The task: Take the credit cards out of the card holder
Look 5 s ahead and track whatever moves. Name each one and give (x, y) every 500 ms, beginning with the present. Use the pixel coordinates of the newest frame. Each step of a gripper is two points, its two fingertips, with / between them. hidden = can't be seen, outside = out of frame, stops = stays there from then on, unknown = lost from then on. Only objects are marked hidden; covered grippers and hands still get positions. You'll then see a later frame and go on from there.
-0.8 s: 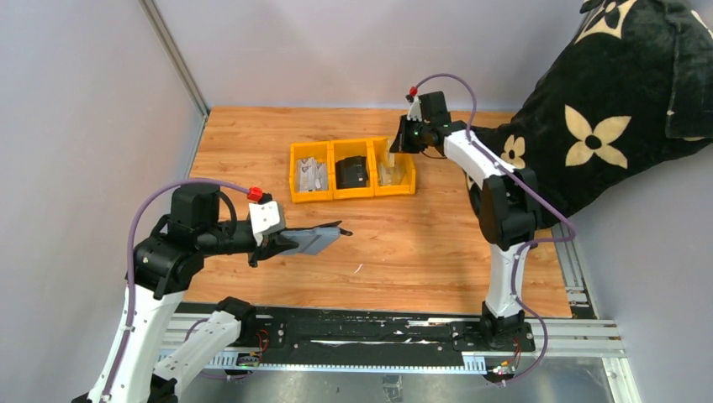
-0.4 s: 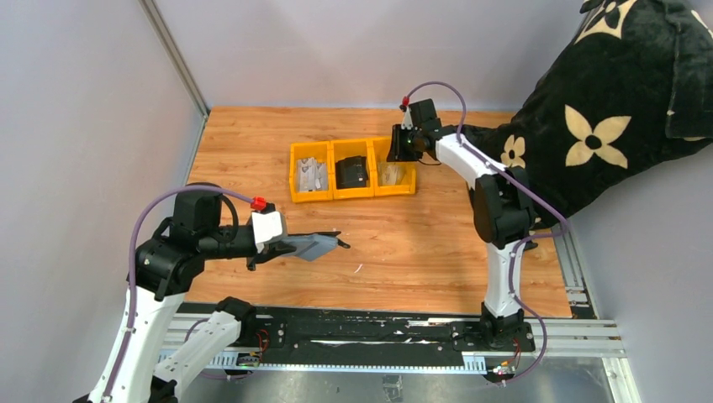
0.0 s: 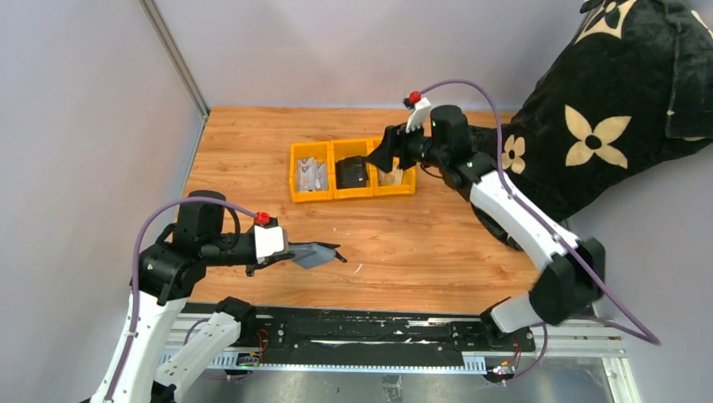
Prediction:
black and grey card holder: (312, 255) (312, 256) (313, 261) (319, 264) (327, 258) (332, 252) stops
robot's left gripper: (295, 251)/(296, 254) (296, 250)/(296, 254) (295, 248)/(295, 254) (299, 247)/(299, 268) (301, 252)/(300, 267) (296, 234)/(297, 241) (289, 201)/(302, 229) (258, 204)/(283, 219) (254, 193)/(282, 200) (248, 198)/(278, 201) (245, 190)/(275, 192)
robot's right gripper: (366, 159)/(384, 152) (310, 261)/(315, 237) (306, 258)/(310, 247) (325, 258)/(327, 256) (330, 255)/(338, 251) (343, 254)/(357, 243) (361, 231)/(383, 220) (463, 203)/(494, 210) (495, 211)/(524, 225) (500, 210)/(526, 223) (481, 204)/(511, 211)

